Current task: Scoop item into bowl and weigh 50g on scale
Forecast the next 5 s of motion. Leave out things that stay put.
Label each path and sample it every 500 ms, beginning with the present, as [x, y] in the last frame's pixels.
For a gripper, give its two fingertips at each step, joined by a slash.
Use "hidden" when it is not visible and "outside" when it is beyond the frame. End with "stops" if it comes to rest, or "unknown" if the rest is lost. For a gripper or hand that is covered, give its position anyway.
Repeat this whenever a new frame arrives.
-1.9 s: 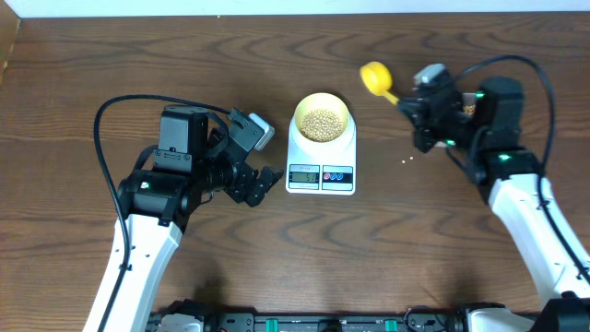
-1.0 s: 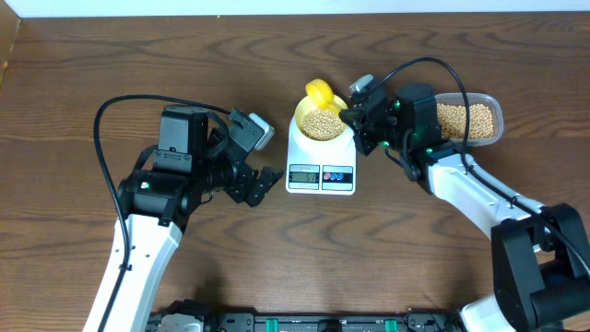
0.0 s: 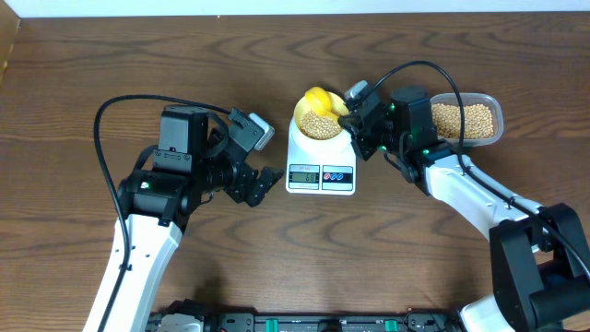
yellow measuring scoop: [324, 106] [322, 114] [319, 121] [321, 119] [325, 114] [327, 111] [326, 111] [331, 108] [363, 94] [401, 82] [432, 95]
robot's right gripper: [341, 122]/[341, 122] [341, 129]/[341, 129] [337, 140]/[337, 140] [345, 128]/[345, 128] [346, 128]/[346, 128] [346, 125]/[346, 125] [346, 125]/[346, 125] [348, 124]/[348, 124] [365, 109]/[365, 109] [426, 107]/[426, 107] [468, 127]/[468, 127]

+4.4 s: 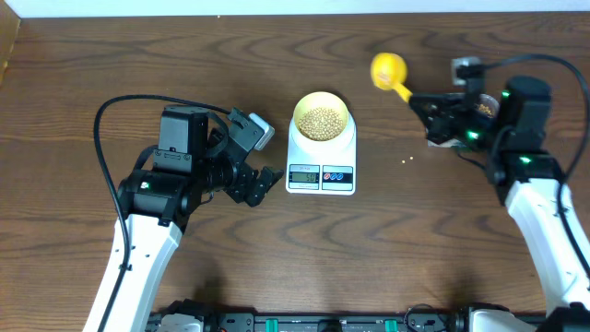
yellow measuring scoop: [395, 79] [426, 93] [457, 106] [488, 119] [494, 120] [489, 121] [480, 122] [475, 126] stops
robot's right gripper: [414, 101]/[414, 101] [462, 121]/[462, 121] [484, 135]/[484, 135] [497, 136]/[497, 136] [501, 136]/[501, 136] [493, 134]/[493, 134] [485, 133]/[485, 133] [473, 138]/[481, 144] [460, 134]/[491, 154] [464, 141]/[506, 151] [472, 149]/[520, 151]

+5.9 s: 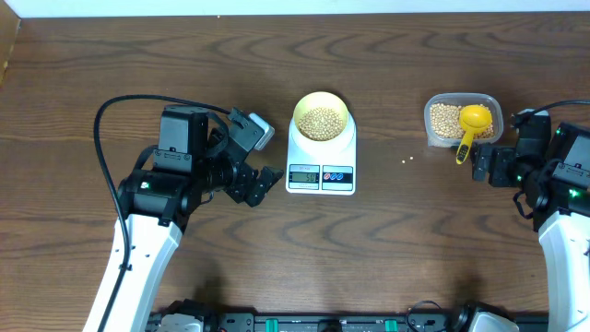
robot's left gripper: [250, 145]/[281, 173] [250, 145]/[281, 173] [250, 145]/[281, 173] [250, 145]/[281, 173] [250, 145]/[281, 173] [250, 145]/[281, 173] [250, 145]/[281, 173] [250, 145]/[281, 173] [238, 148]/[273, 171] [212, 133]/[255, 152] [192, 152]/[238, 163]

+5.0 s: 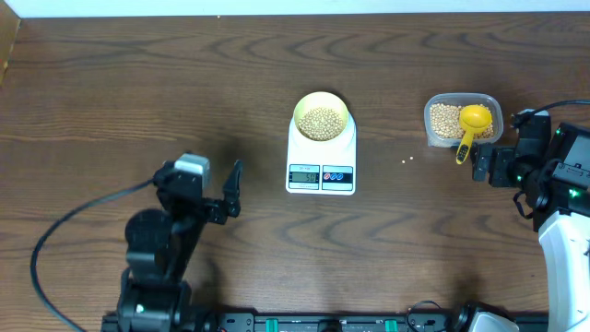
robot's left gripper: [192, 152]/[238, 163] [173, 168]/[219, 173] [171, 179]/[214, 179] [177, 186]/[217, 184] stops

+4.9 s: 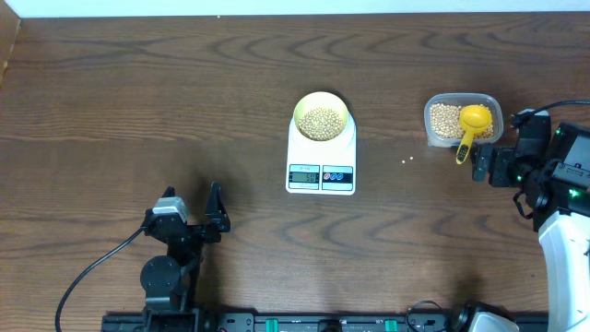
robot's right gripper: [473, 150]/[521, 152] [473, 150]/[521, 152] [473, 150]/[521, 152] [473, 152]/[523, 152] [468, 165]/[522, 163] [457, 180]/[510, 180] [456, 188]/[508, 190] [457, 187]/[510, 189] stops

